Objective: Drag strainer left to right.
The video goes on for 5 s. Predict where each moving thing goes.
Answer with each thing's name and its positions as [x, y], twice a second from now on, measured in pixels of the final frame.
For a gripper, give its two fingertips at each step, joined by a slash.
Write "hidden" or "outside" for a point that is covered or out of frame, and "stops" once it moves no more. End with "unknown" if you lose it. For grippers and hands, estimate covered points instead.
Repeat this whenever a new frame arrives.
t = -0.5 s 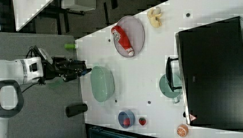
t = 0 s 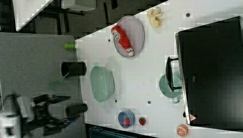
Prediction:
green oval strainer: [102, 83] [102, 83] [102, 83] [102, 83] [102, 83] [106, 85] [111, 86] [122, 83] [133, 81] [142, 79] [143, 79]
black robot gripper: [71, 97]/[80, 116] [78, 94]/[84, 110] [85, 90]/[89, 104] [92, 86]/[94, 99] [105, 77]/[107, 90] [109, 78]/[111, 92] [114, 78]/[116, 94] [127, 75]/[128, 92] [139, 71]/[140, 89] [147, 69]/[148, 88] [140, 71]/[143, 89]

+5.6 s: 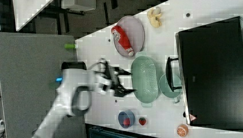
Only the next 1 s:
black robot gripper: [132, 74]/[136, 90] [110, 78]/[116, 94] [88, 82]/[96, 98]

